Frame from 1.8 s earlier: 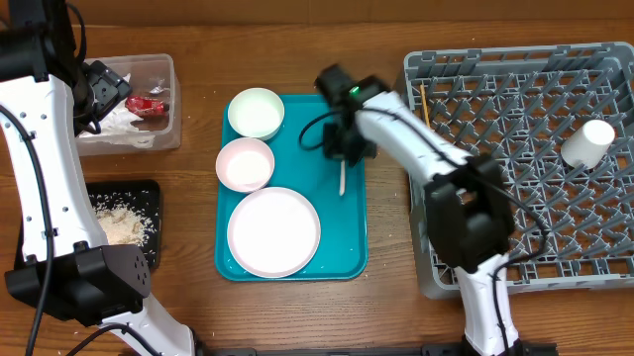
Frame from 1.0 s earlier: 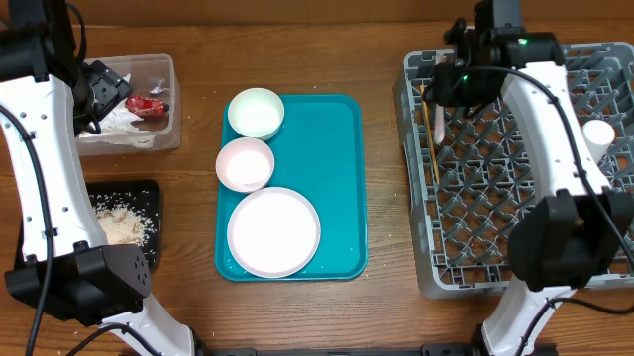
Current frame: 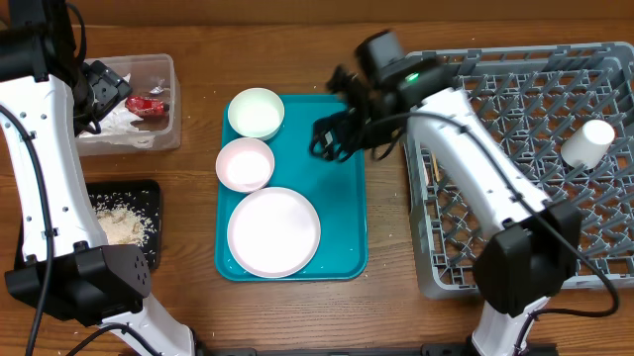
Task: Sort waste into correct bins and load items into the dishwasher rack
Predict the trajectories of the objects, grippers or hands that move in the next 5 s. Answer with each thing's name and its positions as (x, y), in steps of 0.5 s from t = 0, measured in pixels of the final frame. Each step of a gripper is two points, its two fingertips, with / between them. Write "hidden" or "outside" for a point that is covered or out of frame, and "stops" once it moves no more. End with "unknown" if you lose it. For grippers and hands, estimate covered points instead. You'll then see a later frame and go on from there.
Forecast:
pink plate: (273, 232) (273, 232) (273, 232) (273, 232) (273, 232) (273, 232) (276, 232) (285, 225) (296, 216) (304, 210) (304, 210)
robot's left gripper: (72, 144)/(114, 102) (72, 144)/(114, 102) (72, 144)/(114, 102) (101, 149)/(139, 106) (226, 169)/(275, 152) (283, 205)/(283, 205) (300, 208)/(300, 208) (326, 193)/(326, 193) (342, 140)/(343, 140) (166, 117)/(217, 92) (94, 139)/(140, 101)
robot's right gripper: (314, 151)/(353, 139) (287, 179)/(329, 167) (364, 131)/(419, 130) (418, 103)/(473, 115) (416, 103)/(472, 115) (416, 103)/(471, 115) (416, 103)/(471, 115) (416, 103)/(471, 115) (416, 103)/(472, 115) (408, 95)/(462, 109) (329, 135)/(379, 134)

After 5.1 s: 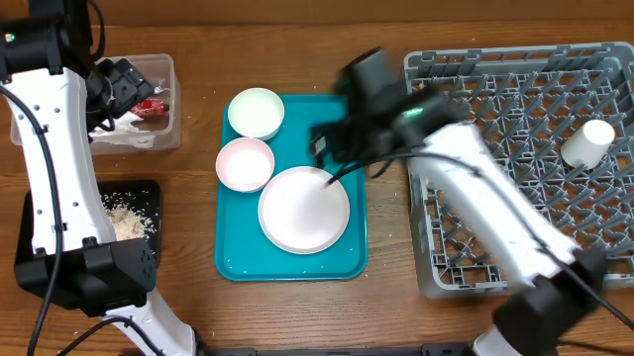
pink plate: (304, 210) (304, 210) (304, 210) (304, 210) (319, 193) (358, 153) (497, 74) (562, 55) (552, 73) (549, 81) (547, 100)
robot's right gripper: (304, 162)/(351, 152) (269, 237)/(305, 213) (303, 198)/(347, 184) (322, 194)/(359, 185) (340, 201)/(344, 201) (384, 161)/(384, 161) (569, 78)/(569, 78) (623, 75)/(624, 76) (607, 86)/(607, 86) (597, 90)/(600, 90) (509, 96)/(553, 102)

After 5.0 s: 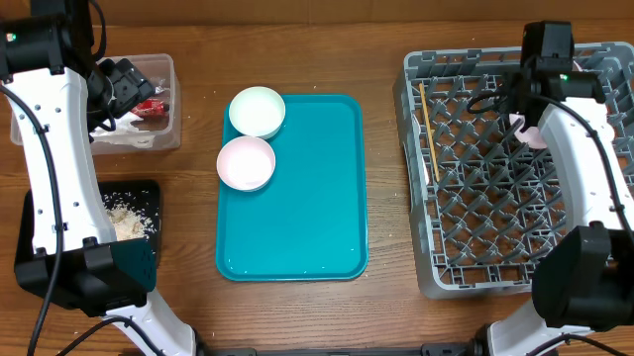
pink bowl: (246, 164) (246, 164) (246, 164) (246, 164) (246, 164) (246, 164) (266, 178) (286, 192) (291, 195) stops
robot's left gripper: (94, 139)/(140, 101) (94, 139)/(140, 101) (94, 139)/(140, 101) (103, 127)/(146, 88) (202, 152)/(249, 136) (247, 166)/(247, 166) (258, 184)/(258, 184) (308, 194)/(308, 194) (298, 167)/(298, 167) (143, 169)/(185, 140) (119, 176)/(159, 141)
robot's right gripper: (509, 96)/(553, 102) (401, 84)/(435, 88) (336, 117)/(384, 123) (340, 113)/(388, 121) (341, 113)/(388, 120) (341, 113)/(389, 120) (341, 113)/(389, 120) (341, 113)/(389, 120) (341, 113)/(389, 120) (337, 109)/(384, 117) (269, 164)/(313, 153)

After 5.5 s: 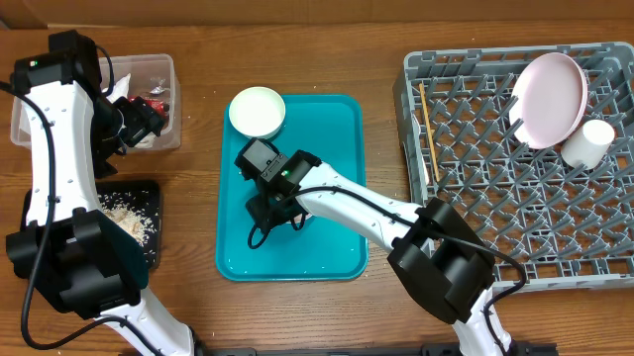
pink bowl: (291, 195) (300, 199) (320, 182) (421, 131) (487, 135) (506, 155) (513, 142) (506, 145) (499, 148) (504, 152) (508, 153)
robot's right gripper: (260, 222)/(283, 209) (277, 213)/(279, 212) (294, 189)/(294, 189) (398, 117)/(398, 117) (488, 125)/(488, 126) (512, 148)/(512, 149) (521, 134)/(521, 134) (491, 144)/(491, 143) (498, 137)/(498, 138) (526, 141)/(527, 144) (560, 169)/(564, 176)

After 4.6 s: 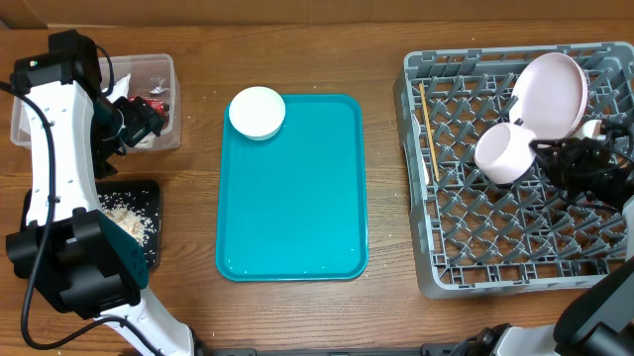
pink plate: (548, 100) (548, 100) (548, 100) (547, 101) (545, 105) (549, 112) (548, 114) (548, 117) (548, 117) (546, 110) (545, 109)
robot's right gripper: (530, 145)/(531, 150) (564, 170)/(568, 177) (495, 135)/(498, 137) (513, 147)/(516, 149) (530, 159)/(534, 161) (536, 151)/(538, 152) (520, 149)/(522, 150) (532, 160)/(535, 161) (519, 157)/(520, 157) (507, 164)/(508, 165) (505, 171)/(505, 171)

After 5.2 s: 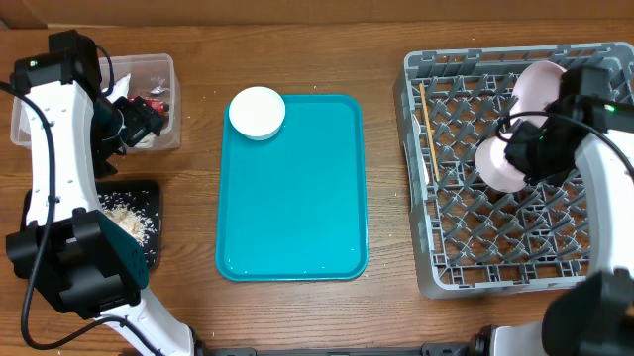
white bowl: (257, 113) (257, 113) (257, 113) (257, 113) (257, 113) (257, 113) (256, 116) (257, 132) (276, 157) (309, 175) (322, 183)
robot's left gripper: (118, 170)/(157, 135) (118, 170)/(157, 135) (118, 170)/(157, 135) (119, 157)/(155, 121) (222, 109)/(255, 95) (267, 96)/(297, 96) (268, 123)/(295, 125) (279, 140)/(282, 141) (322, 172)/(324, 172) (324, 189)/(337, 190) (222, 104)/(274, 100)
robot's right gripper: (510, 163)/(515, 166) (501, 112)/(544, 141) (513, 82)/(557, 112) stops

